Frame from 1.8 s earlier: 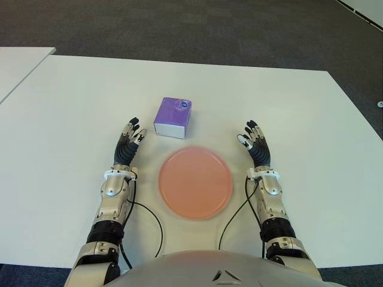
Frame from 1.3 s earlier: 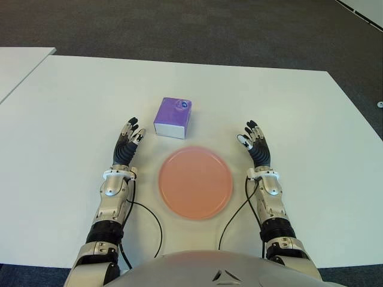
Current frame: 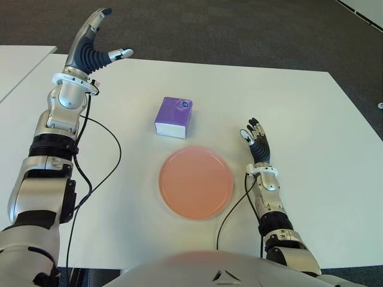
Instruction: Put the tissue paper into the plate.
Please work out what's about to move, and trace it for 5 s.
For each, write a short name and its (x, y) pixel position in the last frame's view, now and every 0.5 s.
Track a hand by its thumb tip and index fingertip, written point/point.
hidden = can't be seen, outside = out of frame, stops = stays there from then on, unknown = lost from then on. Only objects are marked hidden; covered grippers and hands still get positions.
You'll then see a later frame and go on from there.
hand on the left: (132, 51)/(111, 11) (154, 76)/(143, 37) (161, 100)/(157, 67) (169, 124)/(172, 97) (171, 130)/(176, 104) (171, 130)/(176, 104) (175, 127)/(182, 99) (178, 123)/(188, 92) (177, 125)/(186, 94) (174, 131)/(181, 102) (172, 130)/(177, 103)
hand on the right: (241, 130)/(252, 119) (240, 130)/(251, 118) (239, 129)/(250, 118) (238, 129)/(250, 117) (237, 129)/(248, 117) (236, 130)/(247, 117) (235, 131)/(246, 117) (234, 132)/(246, 117) stops

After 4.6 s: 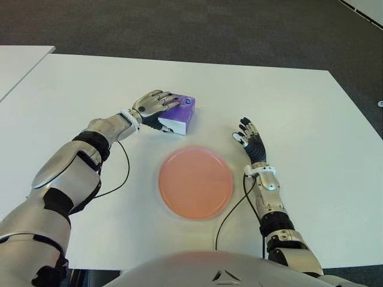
purple tissue pack: (177, 114) (177, 113) (176, 113) (176, 113) (176, 113) (176, 113) (175, 113) (171, 111) (170, 110) (168, 109) (161, 111)
hand on the left: (174, 132)/(180, 103) (172, 130)/(177, 103) (172, 130)/(176, 103) (175, 129)/(180, 101) (178, 127)/(184, 97) (181, 124)/(189, 94) (176, 142)/(188, 114) (173, 147)/(184, 119) (173, 147)/(183, 117) (174, 145)/(182, 116) (169, 145)/(175, 116)
hand on the right: (233, 133)/(244, 118) (232, 134)/(243, 119) (232, 135)/(243, 119) (232, 136)/(243, 120) (232, 137)/(242, 120) (232, 139)/(242, 121) (232, 139)/(241, 122) (232, 141)/(241, 123) stops

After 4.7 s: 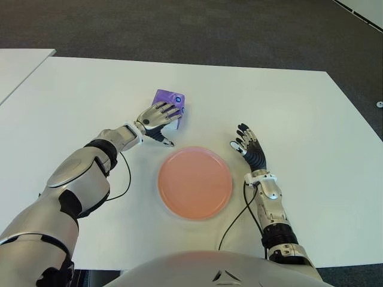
purple tissue pack: (167, 109) (155, 113) (147, 118) (142, 127) (139, 132) stops
hand on the left: (174, 145)/(181, 116) (165, 145)/(169, 116) (155, 147)/(160, 118) (148, 154)/(155, 126) (147, 158)/(153, 131) (146, 160)/(154, 132) (141, 133)/(147, 99) (138, 129)/(144, 93) (134, 126)/(142, 87) (135, 135)/(144, 98) (136, 146)/(144, 111)

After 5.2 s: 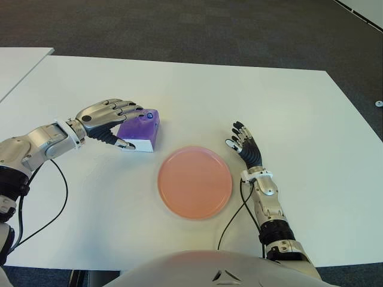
hand on the left: (135, 148)/(144, 114) (138, 150)/(147, 118) (141, 146)/(151, 112) (143, 138)/(151, 103) (145, 134)/(153, 97) (147, 135)/(154, 100) (147, 140)/(154, 106) (148, 143)/(154, 111) (148, 142)/(154, 112) (148, 142)/(152, 112) (144, 142)/(149, 111)

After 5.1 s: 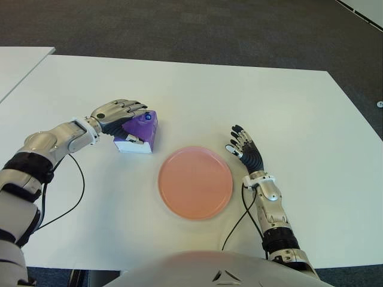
hand on the left: (144, 142)/(148, 111) (143, 140)/(149, 105) (143, 138)/(147, 102) (144, 143)/(148, 109) (143, 151)/(147, 118) (140, 145)/(143, 112) (139, 142)/(142, 108) (138, 136)/(142, 101) (139, 136)/(144, 100) (141, 140)/(146, 105) (143, 143)/(148, 109)

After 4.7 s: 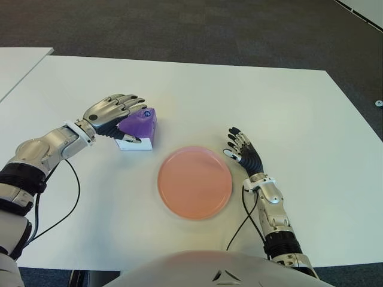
purple tissue pack: (136, 129) (137, 127) (138, 126) (139, 123) (139, 122) (139, 121) (139, 121) (139, 121) (140, 121) stops
hand on the left: (141, 141)/(147, 106) (144, 143)/(148, 111) (147, 146)/(150, 115) (149, 144)/(151, 114) (148, 144)/(151, 113) (148, 144)/(151, 113) (148, 143)/(150, 112) (150, 142)/(150, 111) (151, 139)/(149, 110) (154, 134)/(148, 109) (156, 130)/(148, 108)

